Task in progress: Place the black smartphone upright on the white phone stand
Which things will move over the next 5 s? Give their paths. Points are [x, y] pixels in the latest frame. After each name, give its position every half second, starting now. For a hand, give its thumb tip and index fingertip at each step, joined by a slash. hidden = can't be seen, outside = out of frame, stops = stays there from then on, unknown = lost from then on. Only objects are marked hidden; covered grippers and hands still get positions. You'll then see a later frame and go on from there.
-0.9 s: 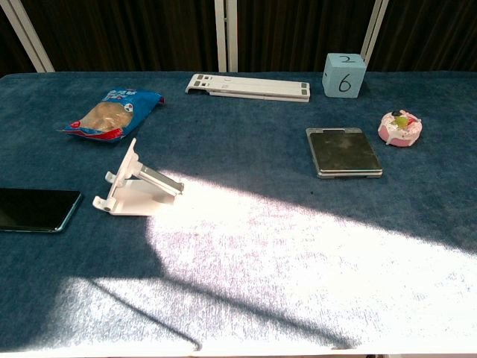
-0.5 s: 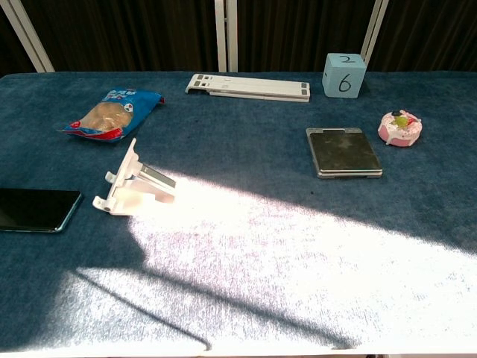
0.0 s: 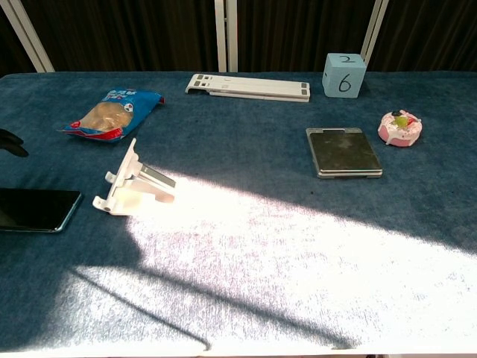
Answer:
black smartphone: [28, 210] [28, 210] [29, 209] [37, 197] [33, 163] [72, 114] [115, 110] [125, 127] [125, 141] [126, 151] [124, 153]
left robot hand: [0, 213]/[28, 155] [5, 239]/[43, 183] [27, 233]/[58, 188] [42, 219]/[68, 178] [39, 181]/[63, 145] [74, 126]/[98, 98] [116, 121]/[137, 94] [127, 137]/[143, 108] [128, 150]/[144, 121] [128, 160]/[144, 130] [114, 171]/[128, 110]

